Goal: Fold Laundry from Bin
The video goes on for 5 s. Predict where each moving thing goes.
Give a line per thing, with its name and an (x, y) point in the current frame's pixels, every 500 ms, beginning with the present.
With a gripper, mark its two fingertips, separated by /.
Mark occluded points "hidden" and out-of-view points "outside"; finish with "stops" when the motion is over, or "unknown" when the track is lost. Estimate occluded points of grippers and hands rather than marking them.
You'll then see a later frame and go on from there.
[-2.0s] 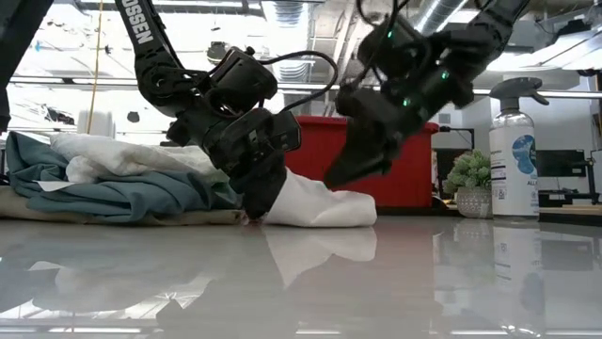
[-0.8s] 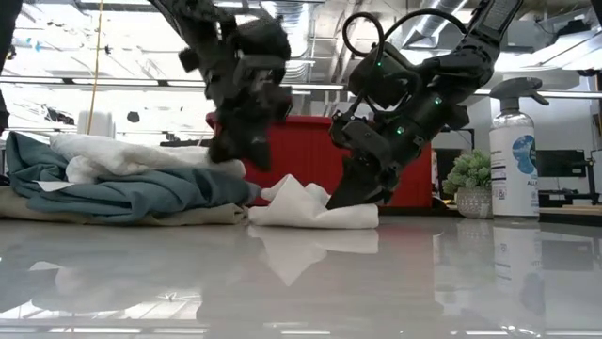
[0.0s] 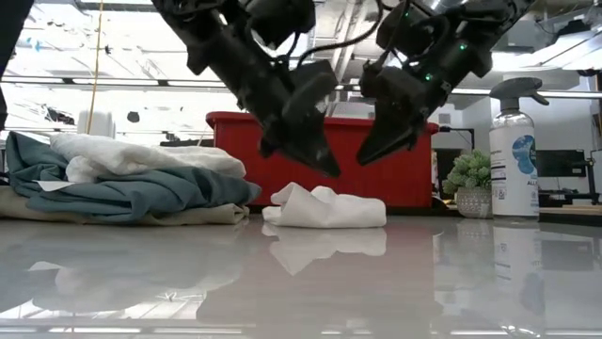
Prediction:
small white washcloth: (323, 208) (325, 208) (330, 209) (335, 210) (340, 211) stops
robot's left gripper: (338, 174)/(338, 174) (314, 211)/(314, 211) (311, 191)/(311, 191) (343, 163)/(343, 163) (335, 224)/(335, 224) (339, 220)/(339, 220) (363, 193)/(363, 193) (360, 148)/(360, 148) (355, 180)/(355, 180) (356, 192)/(356, 192) (353, 195)/(353, 195)
robot's right gripper: (357, 159)/(358, 164) (358, 210)/(358, 212) (366, 201)/(365, 203) (341, 183)/(341, 184) (356, 200)/(356, 200) (356, 157)/(359, 161) (391, 172)/(411, 186) (382, 186)/(404, 198) (378, 183)/(399, 196) (377, 200)/(398, 208) (380, 198)/(399, 209)

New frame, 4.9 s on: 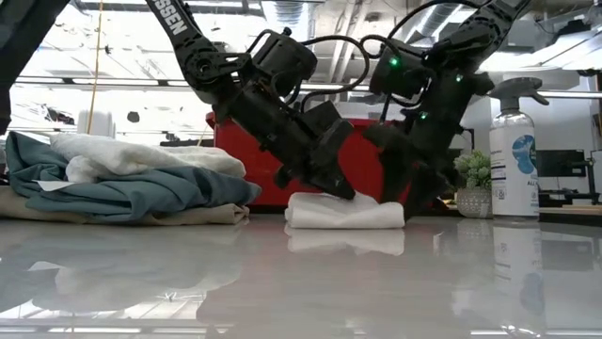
small white washcloth: (343, 211) (345, 212) (344, 213) (343, 212) (339, 200) (296, 145) (195, 83) (124, 108) (134, 135) stops
robot's left gripper: (353, 195)/(353, 195) (353, 197)/(353, 197) (349, 201)/(349, 201) (353, 198)/(353, 198) (326, 101)/(326, 101) (273, 25)/(273, 25) outside outside outside (124, 62)/(125, 62) (118, 116)/(143, 113)
robot's right gripper: (380, 212)/(401, 221) (369, 187)/(390, 201) (370, 222)/(397, 235) (380, 230)/(387, 234) (380, 211)/(382, 212) (320, 102)/(321, 104) (219, 29)/(220, 31) (151, 90)/(152, 92) (182, 135)/(193, 146) (244, 95)/(262, 109) (292, 88)/(306, 99)

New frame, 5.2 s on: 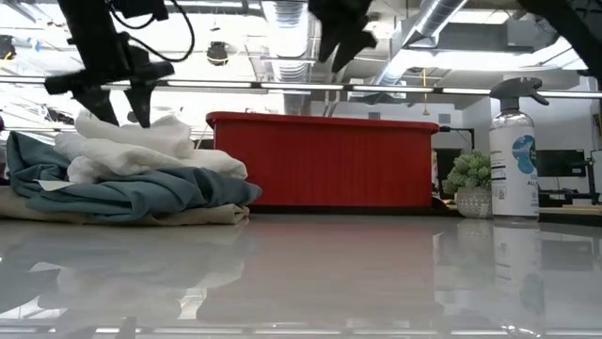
small white washcloth: (134, 134) (140, 143) (211, 139) (255, 136) (282, 135) (282, 135) (282, 135) (282, 135) (275, 135) (277, 135) (279, 105)
fluffy white towel: (148, 159) (161, 161) (242, 158) (284, 159) (306, 160) (306, 160) (306, 160) (306, 160) (293, 159) (285, 157) (290, 135)
blue cloth: (128, 188) (144, 189) (230, 190) (275, 191) (299, 191) (299, 191) (299, 191) (299, 191) (287, 191) (283, 190) (288, 175)
beige cloth: (120, 211) (128, 211) (216, 215) (261, 217) (286, 218) (286, 218) (286, 218) (285, 218) (277, 219) (278, 219) (282, 205)
robot's left gripper: (123, 131)/(149, 128) (115, 189)/(140, 186) (195, 209)/(213, 195) (284, 147)/(298, 129) (261, 90)/(273, 72) (217, 139)/(233, 118) (219, 163)/(233, 137) (232, 182)/(246, 153) (235, 189)/(249, 159) (252, 201)/(255, 194) (264, 141)/(266, 137)
robot's right gripper: (318, 62)/(331, 73) (371, 6)/(382, 18) outside outside/(414, 8) (392, 35)/(413, 57) (411, 104)/(443, 135) (398, 171)/(433, 199) (373, 189)/(407, 213) (346, 223)/(379, 247) (351, 235)/(361, 242) (338, 187)/(343, 192)

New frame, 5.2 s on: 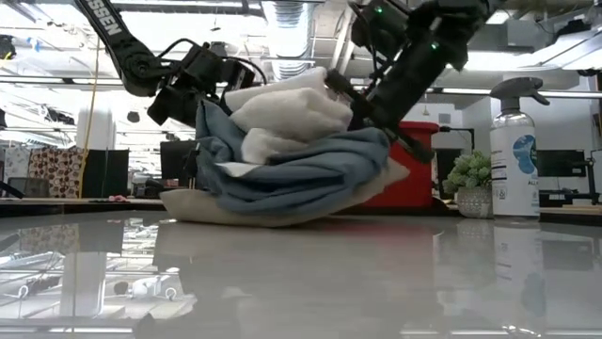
small white washcloth: (280, 90) (272, 119) (266, 139) (269, 139) (274, 140) (283, 137) (287, 129) (288, 113) (294, 87) (316, 45) (329, 12)
fluffy white towel: (293, 124) (283, 146) (275, 162) (273, 159) (276, 157) (285, 156) (293, 150) (299, 139) (307, 115) (321, 64) (332, 26)
blue cloth: (291, 167) (280, 178) (273, 186) (272, 188) (276, 188) (290, 190) (302, 188) (308, 175) (310, 144) (328, 86) (338, 43)
beige cloth: (283, 198) (287, 203) (290, 208) (291, 210) (295, 211) (303, 213) (309, 215) (309, 204) (307, 172) (320, 119) (327, 86)
robot's left gripper: (264, 135)/(265, 131) (231, 199)/(249, 173) (216, 208)/(237, 186) (216, 195)/(235, 184) (217, 218)/(236, 206) (233, 230)/(252, 210) (243, 230)/(255, 209) (259, 169)/(266, 155) (264, 148)/(271, 134) (292, 88)/(297, 75) (297, 57)/(301, 45)
robot's right gripper: (333, 162)/(338, 166) (355, 193)/(361, 196) (354, 202)/(361, 205) (358, 215)/(364, 218) (356, 214)/(363, 217) (360, 216)/(366, 219) (362, 217)/(368, 220) (356, 206)/(362, 209) (340, 151)/(345, 154) (347, 107)/(352, 110) (351, 73)/(355, 76)

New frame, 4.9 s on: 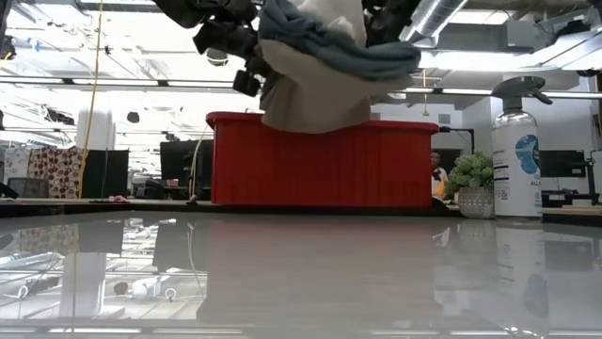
small white washcloth: (328, 13) (334, 8) (329, 15) (323, 24) (296, 89) hidden hidden hidden hidden hidden hidden
fluffy white towel: (329, 28) (341, 18) (333, 31) (320, 50) (308, 103) hidden hidden hidden hidden hidden hidden
blue cloth: (337, 45) (340, 34) (330, 51) (315, 73) (310, 114) hidden hidden hidden hidden hidden hidden
beige cloth: (326, 88) (329, 80) (317, 84) (303, 93) hidden hidden hidden hidden hidden hidden hidden
robot's left gripper: (298, 59)/(302, 46) (301, 48)/(304, 37) (301, 36)/(304, 25) (279, 64)/(282, 55) (283, 121)/(285, 113) (282, 154)/(286, 147) (274, 168)/(281, 161) (270, 167)/(286, 148) (294, 101)/(303, 79) (305, 47)/(303, 19) (296, 1)/outside
robot's right gripper: (352, 79)/(355, 82) (353, 60)/(356, 64) (351, 42)/(353, 45) (329, 65)/(331, 69) (321, 105)/(322, 108) (330, 152)/(332, 155) (345, 170)/(348, 171) (356, 163)/(370, 168) (350, 117)/(362, 124) (348, 53)/(355, 65) outside

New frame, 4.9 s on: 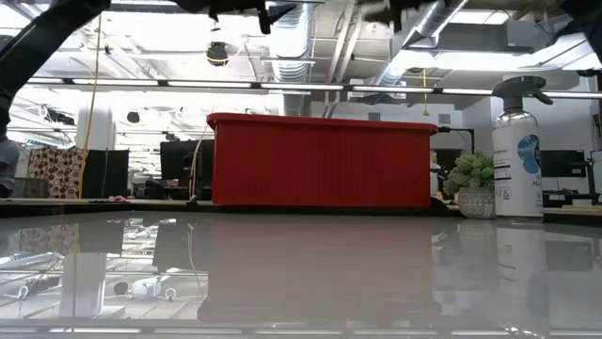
robot's left gripper: (296, 2)/outside (295, 6)/outside outside outside outside (207, 5)/outside (204, 39)/outside (169, 56)/(152, 9) (166, 89)/(149, 48) (162, 107)/(144, 63) (162, 107)/(144, 64)
robot's right gripper: outside/(359, 14) outside/(346, 1) outside outside outside outside (496, 14)/(483, 36) (483, 48)/(467, 67) (479, 78)/(464, 96) (487, 74)/(469, 94) (487, 75)/(469, 95)

